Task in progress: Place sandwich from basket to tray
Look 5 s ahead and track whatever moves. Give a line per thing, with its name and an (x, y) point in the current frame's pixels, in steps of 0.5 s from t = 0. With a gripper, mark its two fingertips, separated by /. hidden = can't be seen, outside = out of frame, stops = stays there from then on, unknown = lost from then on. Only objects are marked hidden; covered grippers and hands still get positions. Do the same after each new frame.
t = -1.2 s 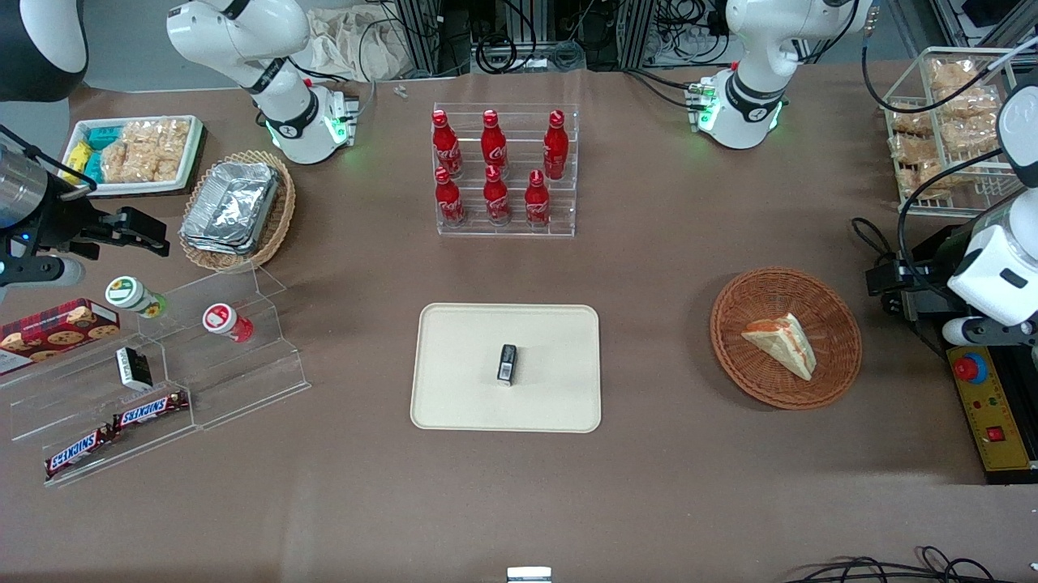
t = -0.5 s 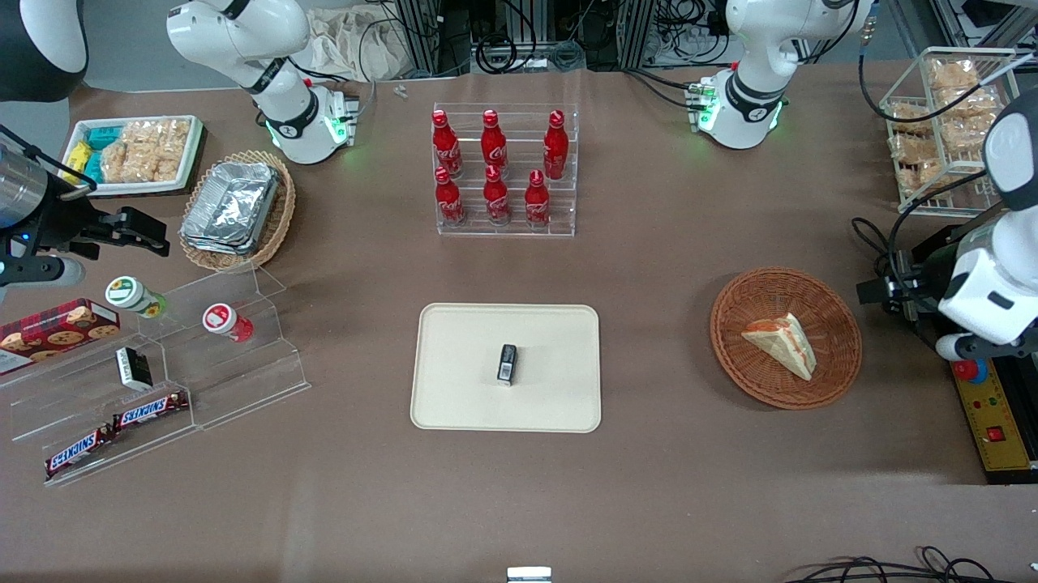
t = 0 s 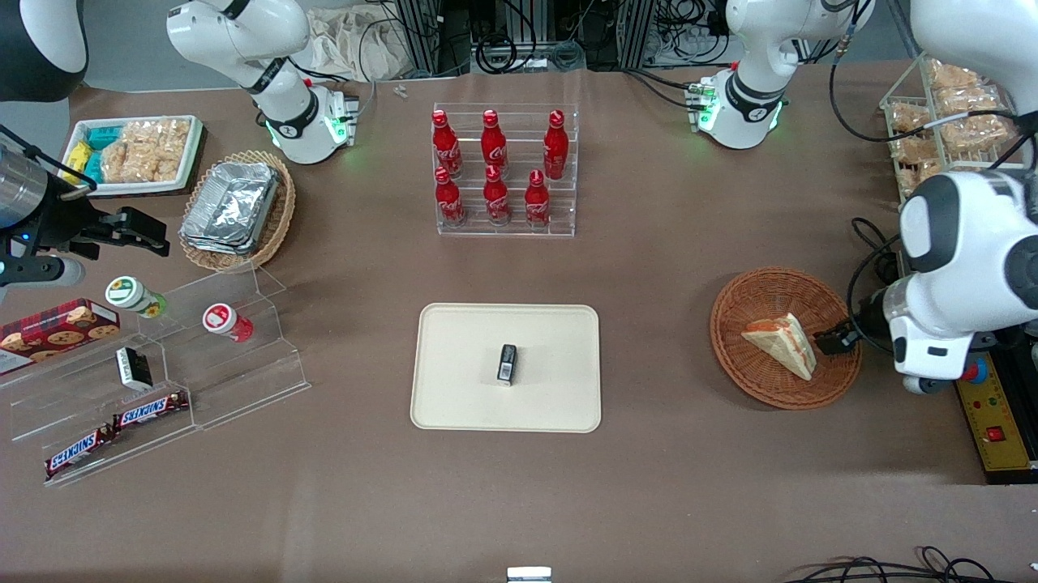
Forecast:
triangular sandwich: (783, 343) (783, 343) (783, 343) (784, 344) (793, 350) hidden hidden hidden hidden hidden (569, 372)
gripper: (827, 347)/(867, 315) (800, 362)/(828, 326) (784, 353)/(810, 319) (782, 348)/(797, 328) (797, 351)/(805, 340) (812, 335)/(821, 328) (675, 339)/(687, 336) (596, 365)/(606, 364) (567, 366)/(576, 366) (559, 368)/(584, 369) (573, 372)/(623, 372)

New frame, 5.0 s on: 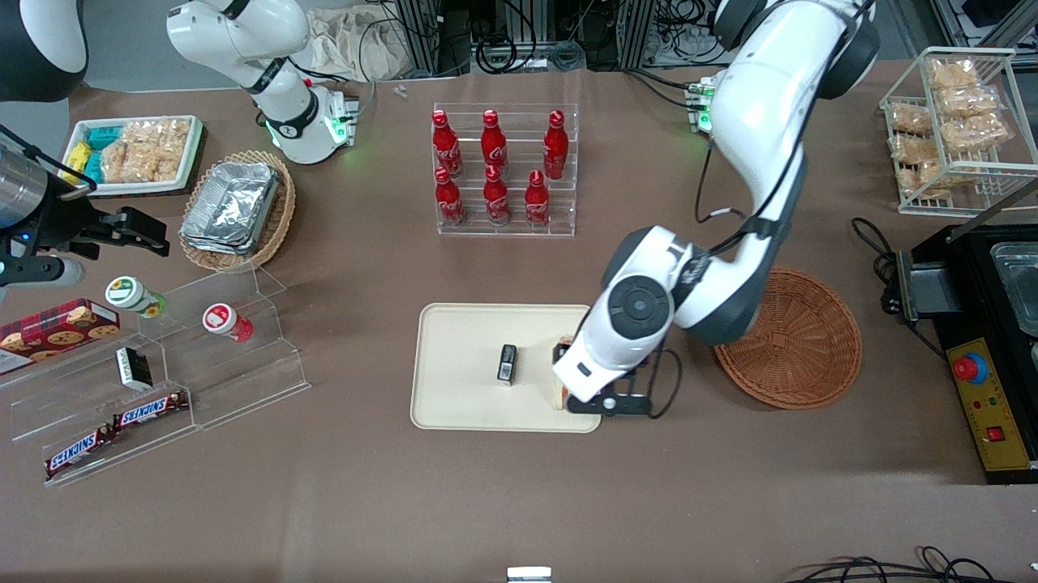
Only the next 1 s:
gripper: (569, 372)/(619, 372) (680, 343)/(737, 334) (796, 293)/(854, 274)

